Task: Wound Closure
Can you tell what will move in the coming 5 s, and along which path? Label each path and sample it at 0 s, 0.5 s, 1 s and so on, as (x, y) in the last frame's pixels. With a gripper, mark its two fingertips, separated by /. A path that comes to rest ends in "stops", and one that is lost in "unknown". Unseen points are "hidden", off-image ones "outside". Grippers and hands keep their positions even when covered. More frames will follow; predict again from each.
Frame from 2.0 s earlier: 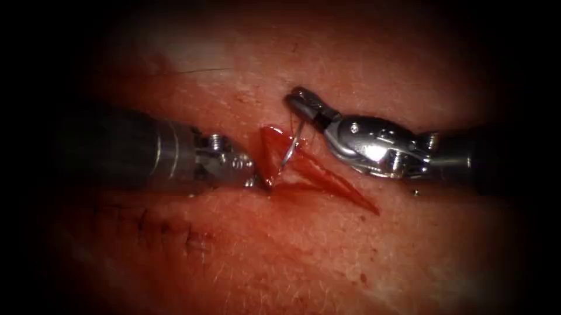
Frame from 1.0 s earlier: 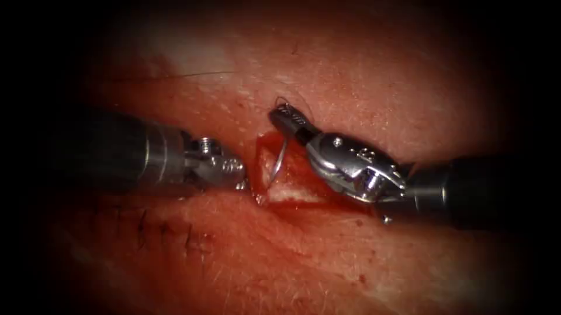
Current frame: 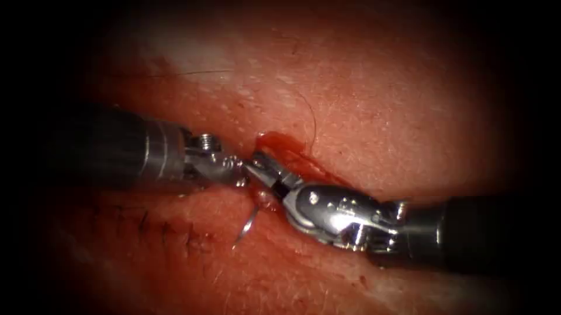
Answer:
curved suture needle: (257, 203) (266, 193) (289, 160) (304, 143) (303, 142) (303, 142) (303, 141) (296, 151) (295, 156) (288, 160) (261, 162)
thin dark suture thread: (250, 73) (250, 72) (239, 70) (232, 64) (232, 64) (232, 64) (232, 63) (243, 73) (247, 76) (249, 74) (255, 74)
left gripper: (261, 193)/(259, 198) (258, 183)/(256, 188) (270, 178)/(268, 183) (293, 157)/(290, 164) (280, 150)/(279, 157) (283, 153)/(273, 186) (300, 166)/(294, 186) (302, 176)/(299, 190) (296, 174)/(293, 183) (283, 176)/(279, 185) (257, 175)/(253, 183)
right gripper: (257, 154)/(246, 164) (270, 136)/(239, 166) (326, 104)/(290, 135) (359, 94)/(323, 126) (352, 96)/(316, 129) (347, 98)/(314, 130) (346, 101)/(312, 133) (345, 101)/(310, 133) (344, 103)/(310, 134) (329, 120)/(309, 142) (299, 160)/(292, 171)

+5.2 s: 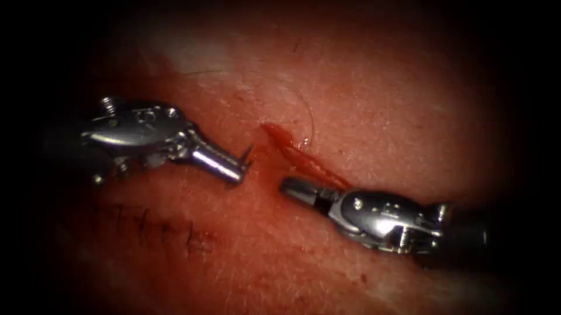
curved suture needle: (246, 162) (243, 163) (240, 164) (233, 145) (231, 120) (229, 118) (226, 126) (205, 142) (161, 142) (112, 122) (109, 119)
thin dark suture thread: (259, 74) (264, 80) (270, 86) (271, 85) (273, 81) (277, 77) (279, 76) (283, 135) (281, 174) (276, 165) (277, 161)
left gripper: (245, 171)/(240, 180) (241, 173)/(237, 182) (238, 175)/(234, 185) (230, 158)/(225, 171) (225, 137)/(220, 155) (221, 141)/(215, 160) (220, 151)/(213, 170) (193, 169)/(188, 187) (147, 167)/(143, 183) (98, 142)/(94, 156) (96, 139)/(93, 153)
right gripper: (286, 180)/(281, 187) (283, 176)/(279, 182) (280, 171)/(277, 178) (290, 168)/(283, 180) (302, 164)/(288, 186) (304, 155)/(290, 179) (276, 155)/(272, 161) (243, 205)/(239, 211) (247, 220)/(235, 243) (292, 180)/(268, 228) (293, 175)/(276, 209)

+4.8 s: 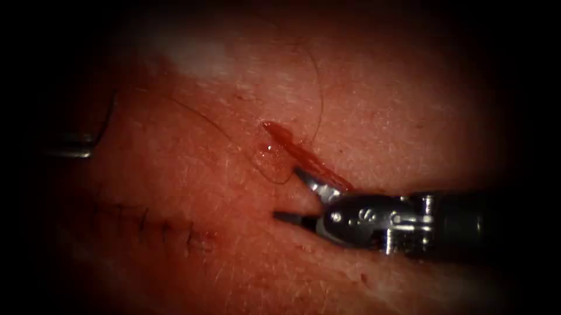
curved suture needle: (107, 118) (113, 120) (121, 112) (118, 105) (107, 102) (105, 101) (108, 102) (108, 104) (109, 105) (111, 107) (112, 109)
thin dark suture thread: (276, 162) (278, 159) (265, 178) (258, 180) (262, 160) (263, 153) (267, 144) (254, 192) (250, 197) (249, 178) (246, 161)
left gripper: (93, 139)/(89, 153) (101, 139)/(98, 152) (112, 132)/(110, 145) (111, 125)/(109, 135) (99, 118)/(97, 127) (96, 118)/(94, 126) (98, 122)/(96, 129) (97, 123)/(96, 131) (98, 124)/(96, 132) (102, 125)/(100, 134) (103, 127)/(101, 136)
right gripper: (295, 169)/(273, 214) (290, 183)/(281, 201) (252, 240)/(247, 248) (254, 247)/(243, 268) (297, 199)/(276, 243) (300, 162)/(278, 207) (287, 178)/(282, 185) (244, 262)/(240, 270) (228, 261)/(215, 306) (295, 193)/(274, 243) (291, 170)/(274, 207)

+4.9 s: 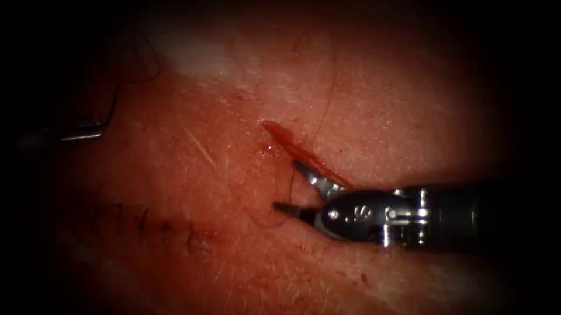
thin dark suture thread: (245, 171) (250, 123) (237, 150) (241, 163) (268, 153) (296, 144) (300, 156) (321, 169) (335, 170) (330, 168) (325, 167)
right gripper: (294, 162)/(273, 206) (280, 203)/(275, 211) (254, 245)/(245, 273) (244, 262)/(232, 297) (256, 240)/(248, 263) (269, 218)/(264, 230) (246, 266)/(242, 273) (245, 272)/(232, 305) (262, 239)/(247, 279) (272, 219)/(262, 245) (282, 199)/(277, 210)

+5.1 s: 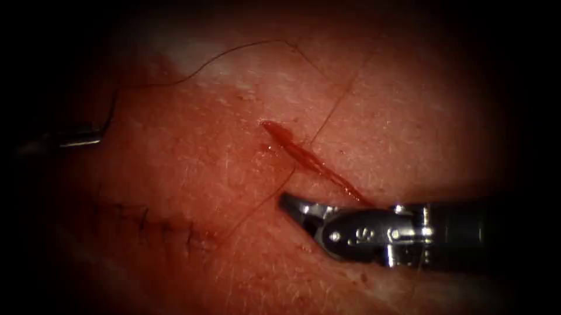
thin dark suture thread: (324, 166) (328, 166) (336, 159) (344, 165) (346, 166) (346, 159) (343, 150) (345, 156) (346, 166) (345, 160) (342, 144)
right gripper: (284, 195)/(280, 203) (288, 168)/(269, 206) (281, 179)/(273, 193) (252, 244)/(248, 252) (247, 254)/(233, 296) (284, 198)/(266, 245) (287, 180)/(280, 195) (275, 220)/(272, 228) (261, 264)/(251, 288) (271, 222)/(254, 269) (288, 160)/(270, 203)

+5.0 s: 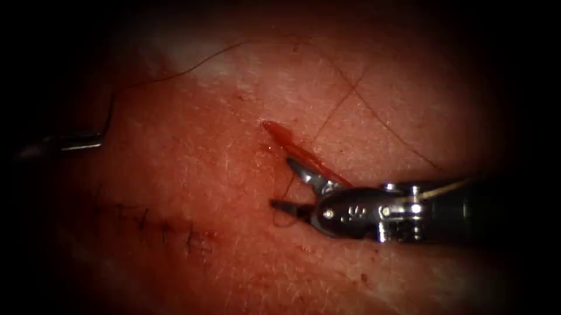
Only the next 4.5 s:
curved suture needle: (109, 117) (109, 117) (109, 117) (112, 114) (134, 92) (163, 65) (166, 138) stops
thin dark suture thread: (342, 144) (346, 131) (346, 140) (347, 145) (352, 146) (359, 137) stops
left gripper: (103, 136)/(101, 145) (103, 136)/(101, 146) (103, 136)/(101, 146) (106, 132)/(105, 143) (129, 108)/(129, 119) (157, 58)/(159, 81) (147, 43)/(160, 122) (170, 82)/(177, 144) (239, 131)/(240, 149) (282, 143)/(282, 152)
right gripper: (288, 160)/(270, 203) (280, 181)/(275, 188) (271, 202)/(267, 209) (258, 221)/(253, 236) (263, 214)/(249, 261) (279, 221)/(264, 270) (304, 217)/(288, 266) (324, 209)/(307, 259) (343, 191)/(324, 237) (348, 148)/(328, 179)

